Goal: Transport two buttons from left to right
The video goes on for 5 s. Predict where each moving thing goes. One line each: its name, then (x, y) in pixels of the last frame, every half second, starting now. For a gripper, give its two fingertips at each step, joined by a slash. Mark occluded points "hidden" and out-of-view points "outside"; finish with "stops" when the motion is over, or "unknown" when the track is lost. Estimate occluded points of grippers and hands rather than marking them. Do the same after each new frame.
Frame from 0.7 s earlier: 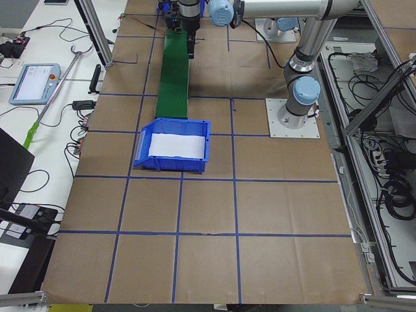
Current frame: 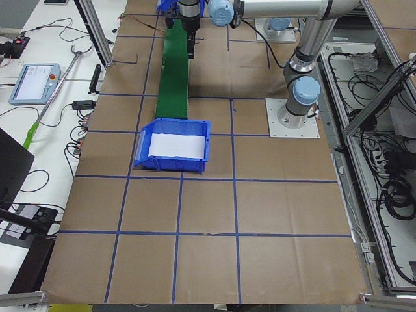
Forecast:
robot's right gripper: outside outside outside outside (182, 1)/outside (182, 1)/outside (181, 0)/outside outside outside outside outside

